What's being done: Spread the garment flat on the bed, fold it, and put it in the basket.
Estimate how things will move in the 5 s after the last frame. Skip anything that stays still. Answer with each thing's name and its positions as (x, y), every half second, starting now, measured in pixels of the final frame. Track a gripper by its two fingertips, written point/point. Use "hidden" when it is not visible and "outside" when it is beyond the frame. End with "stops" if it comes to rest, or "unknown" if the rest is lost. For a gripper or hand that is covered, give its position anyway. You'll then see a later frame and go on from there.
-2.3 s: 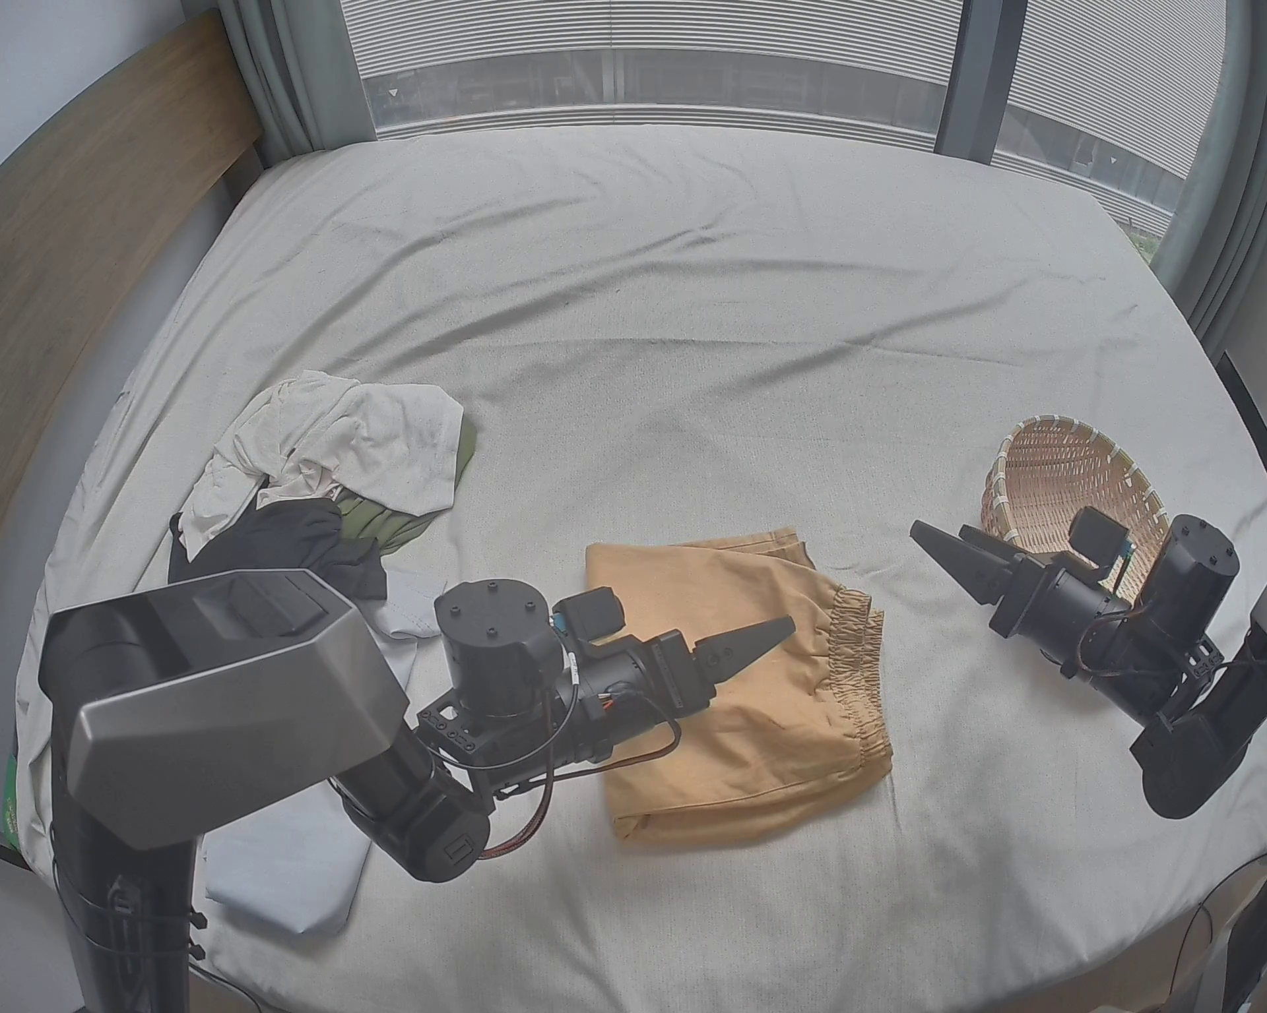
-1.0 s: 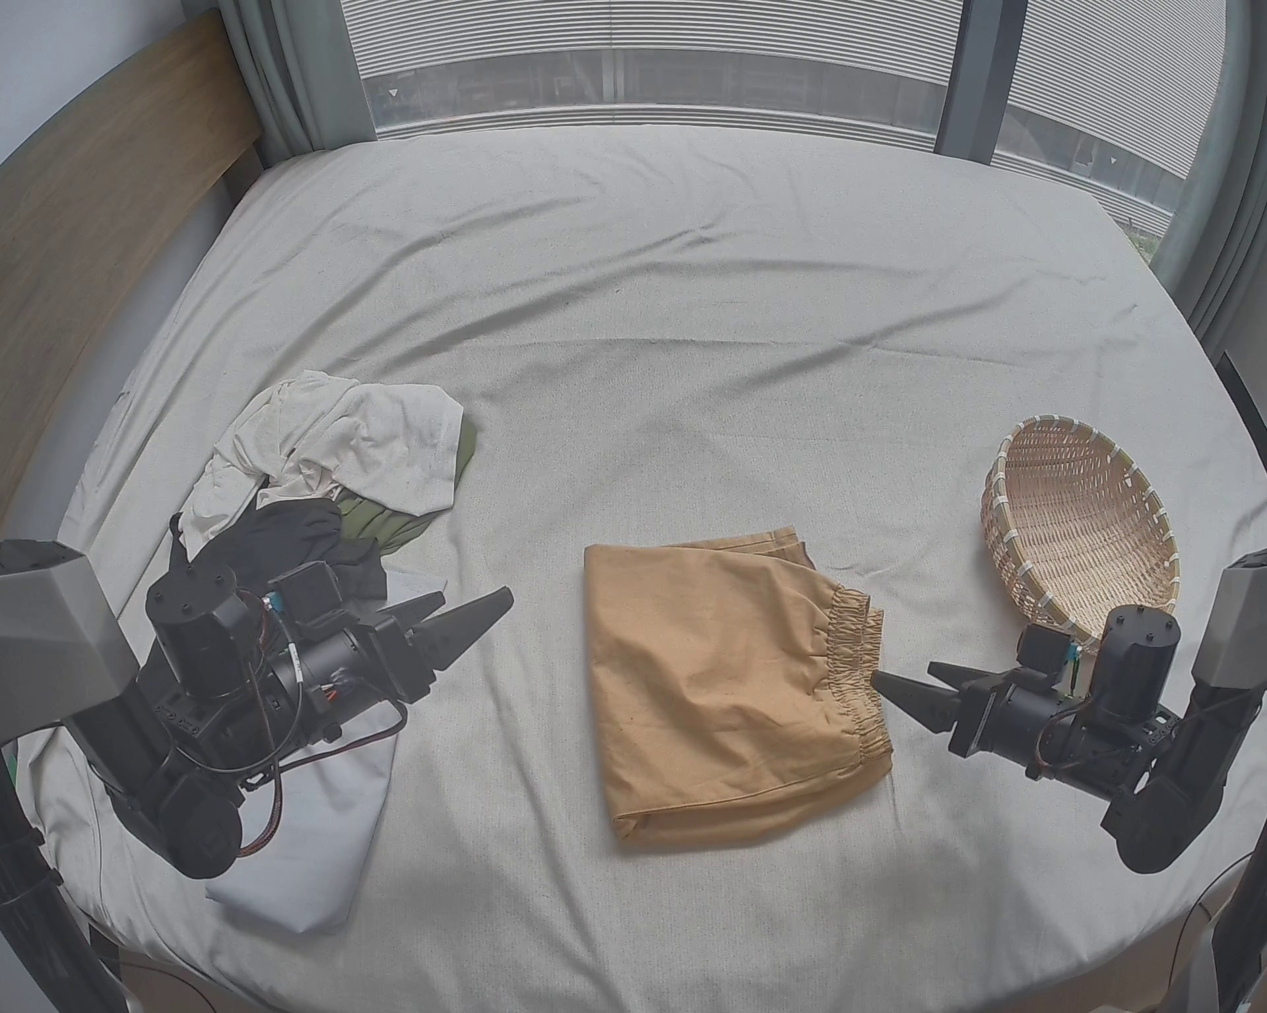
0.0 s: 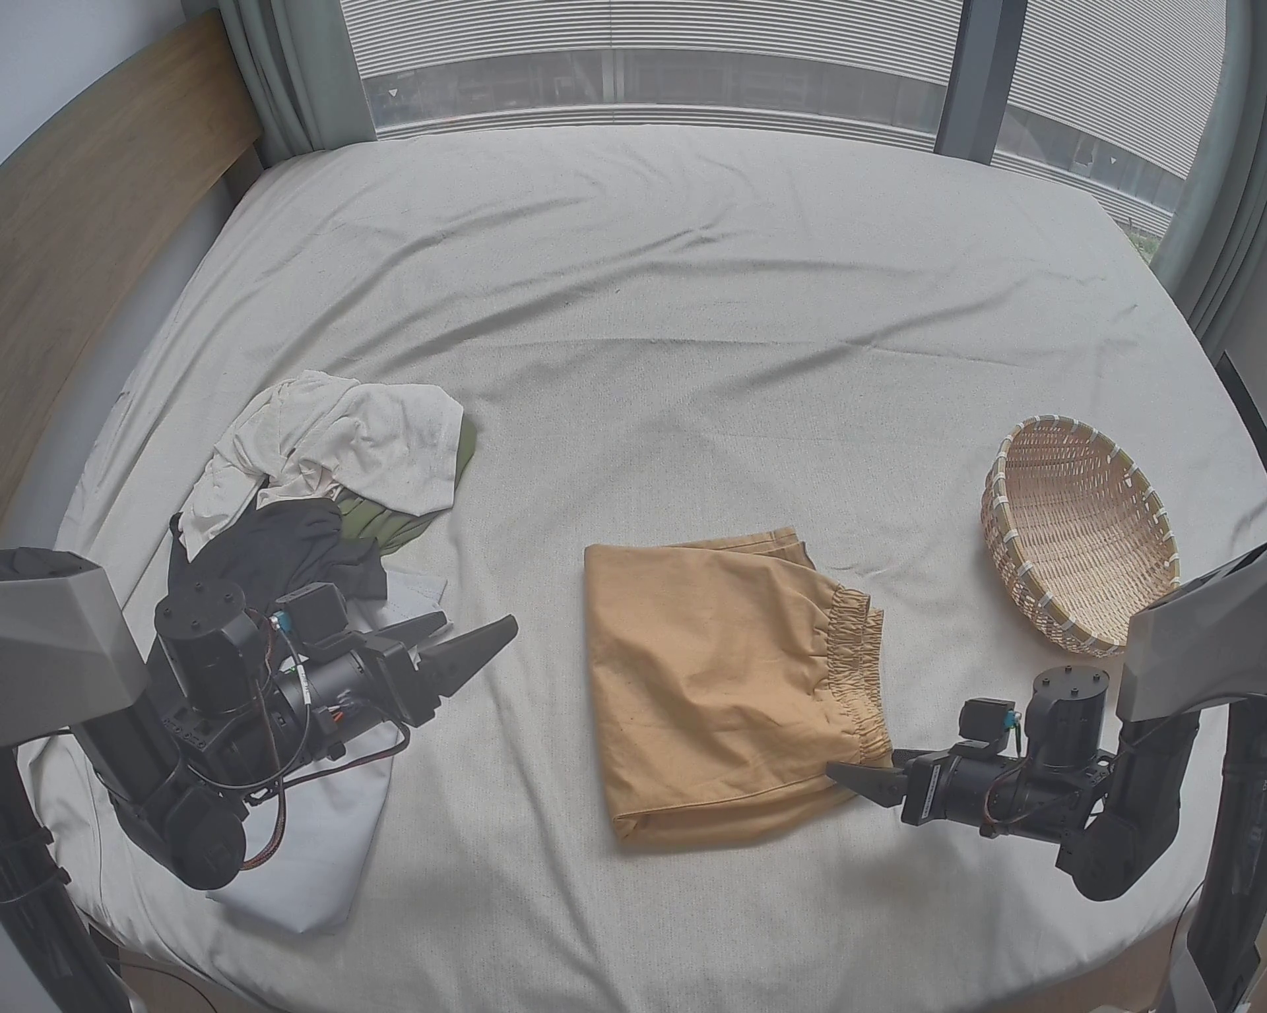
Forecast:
tan shorts: (729, 687) (729, 687) (730, 685) (728, 680) (728, 662) (738, 645) (766, 584) (835, 512) (937, 438) (1020, 420) (1059, 451)
robot's left gripper: (442, 615)/(511, 624) (445, 617)/(514, 627) (445, 621)/(515, 635) (446, 623)/(516, 638) (447, 628)/(517, 643) (449, 632)/(522, 655) stops
robot's right gripper: (829, 763)/(888, 751) (807, 760)/(867, 746) (823, 744)/(844, 739) (821, 726)/(830, 724) (811, 662)/(820, 658) (813, 611)/(821, 606) (849, 533)/(857, 530) (926, 457)/(934, 455) (1025, 390)/(1032, 390) (1090, 387)/(1098, 388) (1119, 444)/(1128, 445)

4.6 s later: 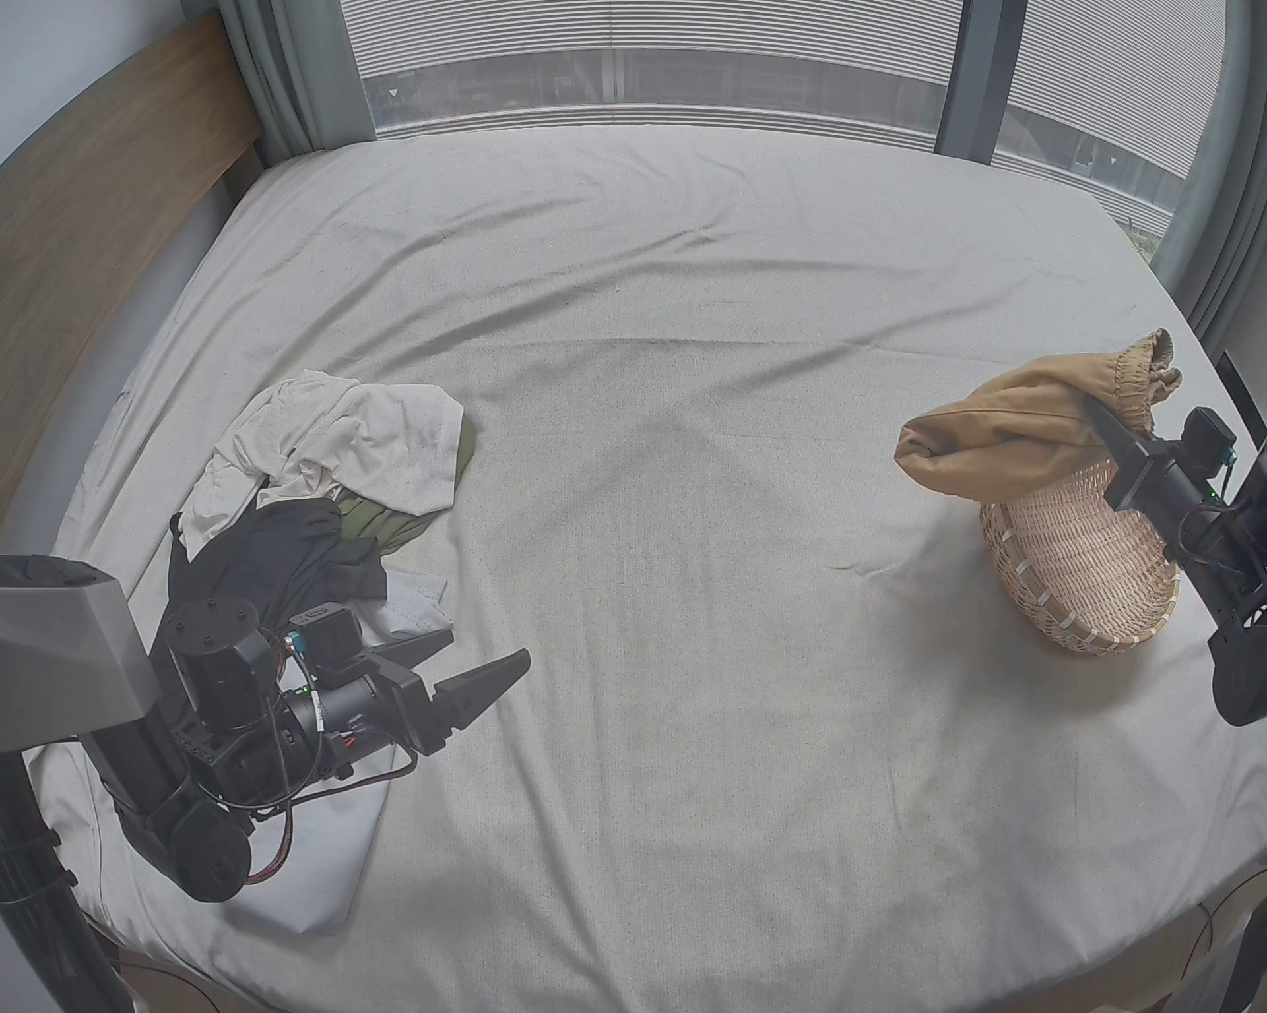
tan shorts: (1035, 419) (1065, 459) (1060, 484) (1054, 503) stops
robot's left gripper: (450, 634)/(523, 657) (450, 634)/(524, 658) (450, 634)/(524, 658) (453, 635)/(526, 659) (428, 608)/(502, 636) (294, 597)/(363, 643) (199, 696)/(261, 761) (138, 824)/(198, 913) (114, 849)/(184, 938) (78, 846)/(171, 921) (58, 848)/(147, 900)
robot's right gripper: (1098, 401)/(1106, 401) (1123, 447)/(1131, 447) (1104, 442)/(1164, 446) (1082, 434)/(1145, 434) (977, 497)/(1044, 467) (980, 619)/(1045, 561) (1081, 632)/(1133, 581) (1180, 756)/(1223, 695) (1190, 844)/(1247, 796) (1194, 846)/(1259, 801) (1196, 844)/(1262, 798)

